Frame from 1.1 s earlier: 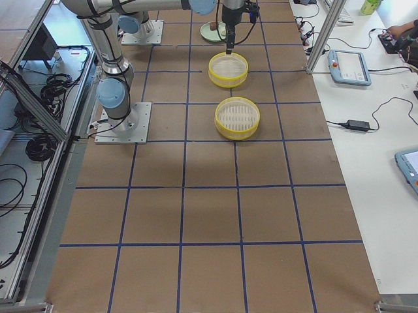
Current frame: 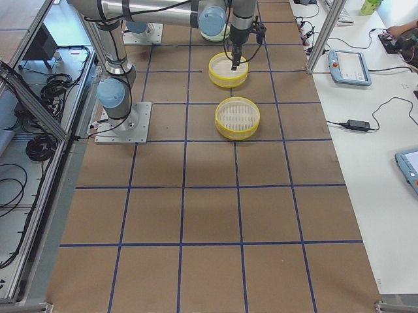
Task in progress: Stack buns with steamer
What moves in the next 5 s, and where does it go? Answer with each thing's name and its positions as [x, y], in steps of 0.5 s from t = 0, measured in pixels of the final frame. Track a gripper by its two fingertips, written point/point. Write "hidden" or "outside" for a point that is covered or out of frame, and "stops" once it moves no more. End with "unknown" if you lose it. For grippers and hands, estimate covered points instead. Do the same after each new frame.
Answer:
yellow steamer basket: [237, 118] [237, 118] [237, 118] [237, 118] [237, 118] [238, 118] [239, 119] [247, 95] [249, 73] [240, 59] [237, 59]
white bun: hidden hidden [224, 33] [227, 40] [230, 46] [231, 56] [229, 68] hidden hidden hidden hidden
right gripper: [234, 70]/[236, 67] [246, 107]/[248, 102] [253, 133]/[255, 128] [247, 136]/[250, 130] [242, 138]/[245, 133] [240, 139]/[243, 135] [241, 138]/[243, 135] [247, 112]/[249, 108] [249, 87]/[250, 84] [238, 72]/[239, 69] [235, 72]/[236, 70]
left gripper: outside outside [224, 35]/[227, 31] [226, 41]/[229, 38] [229, 48]/[232, 44] [229, 50]/[233, 49] [226, 48]/[233, 52] [222, 37]/[227, 38] [219, 30]/[223, 27] outside outside

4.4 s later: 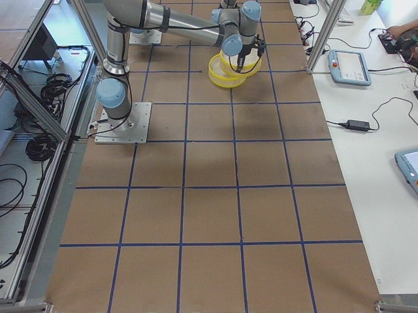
yellow steamer basket: [240, 59] [237, 59] [234, 60] [232, 61] stops
right gripper: [238, 72]/[240, 69] [235, 72]/[237, 70] [232, 73]/[234, 70] [230, 73]/[231, 70] [228, 74]/[230, 71] [227, 75]/[229, 71] [227, 74]/[229, 70] [229, 69]/[231, 66] [231, 65]/[233, 61] [227, 60]/[229, 56] [223, 55]/[224, 52]

